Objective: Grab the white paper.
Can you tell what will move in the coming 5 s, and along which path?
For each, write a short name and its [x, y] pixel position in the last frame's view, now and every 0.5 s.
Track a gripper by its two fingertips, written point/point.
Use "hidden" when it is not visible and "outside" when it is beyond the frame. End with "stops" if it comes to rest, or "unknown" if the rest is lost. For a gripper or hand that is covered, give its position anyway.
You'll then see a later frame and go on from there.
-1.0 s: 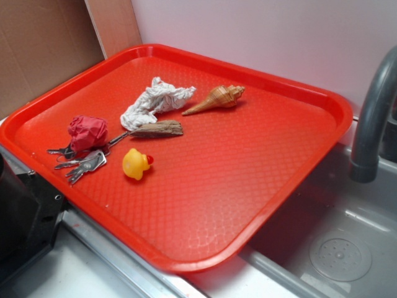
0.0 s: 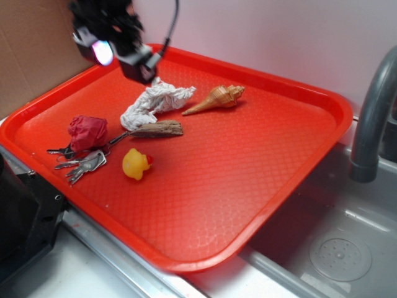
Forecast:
robot's right gripper: [104, 61]/[139, 75] [134, 101]/[167, 116] [123, 94]/[139, 102] [76, 19]/[85, 24] [77, 29]/[98, 32] [92, 74]/[131, 75] [109, 111]/[141, 115] [109, 92]/[122, 95] [94, 52]/[105, 56] [102, 61]/[125, 68] [121, 72]/[155, 81]

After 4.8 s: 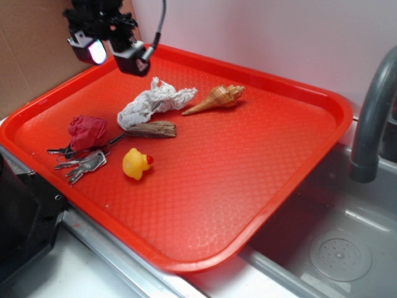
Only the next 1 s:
robot's right gripper: [104, 64]/[138, 72] [153, 87]/[176, 105] [162, 94]/[175, 114]

